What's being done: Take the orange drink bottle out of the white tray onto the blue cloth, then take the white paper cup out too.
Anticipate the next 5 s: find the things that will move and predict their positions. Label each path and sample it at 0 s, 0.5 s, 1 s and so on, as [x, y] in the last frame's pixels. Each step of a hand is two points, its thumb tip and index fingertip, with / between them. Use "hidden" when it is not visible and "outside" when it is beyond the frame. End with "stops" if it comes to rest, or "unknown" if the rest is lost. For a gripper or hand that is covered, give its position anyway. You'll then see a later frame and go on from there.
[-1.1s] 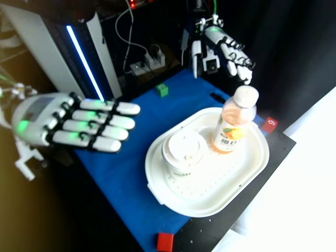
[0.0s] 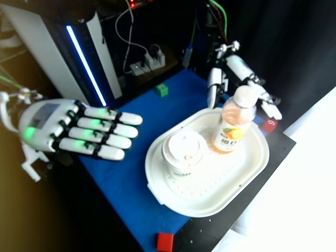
orange drink bottle: [234, 121] [230, 123] [221, 118] [206, 104] [191, 89] [183, 81] [186, 81] [189, 81] stops
white paper cup with lid: [184, 154] [184, 154] [184, 154] [184, 154] [184, 154] [184, 154] [184, 154] [184, 154] [184, 154] [183, 154] [178, 145]
left robot hand: [110, 122]/[141, 120] [111, 122]/[142, 120] [111, 123]/[141, 122] [110, 125]/[141, 125] [110, 127]/[140, 127] [109, 128]/[140, 129] [109, 128]/[139, 128] [152, 126]/[188, 125] [181, 132]/[223, 133] [181, 135]/[223, 143] [173, 127]/[205, 134]
right robot hand: [211, 107]/[279, 117] [203, 120]/[275, 137] [200, 121]/[249, 131] [190, 106]/[229, 121] [181, 91]/[209, 111] [173, 77]/[205, 100] [167, 66]/[225, 87] [182, 56]/[240, 73] [188, 51]/[248, 67] stops

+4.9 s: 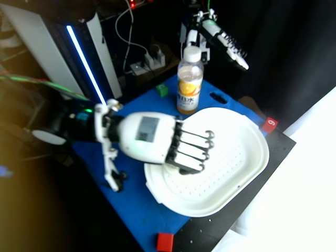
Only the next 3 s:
white paper cup with lid: [182, 150] [160, 121] [139, 111] [134, 125] stops
left robot hand: [177, 132]/[209, 141] [151, 105]/[185, 104] [131, 96]/[161, 92] [126, 110]/[157, 108] [122, 103]/[154, 98] [106, 87]/[137, 74] [87, 90]/[117, 76]
right robot hand: [188, 51]/[247, 68] [190, 52]/[248, 67] [192, 51]/[251, 65] [193, 51]/[252, 64] [193, 51]/[253, 62] [194, 50]/[253, 61] [196, 49]/[255, 58]

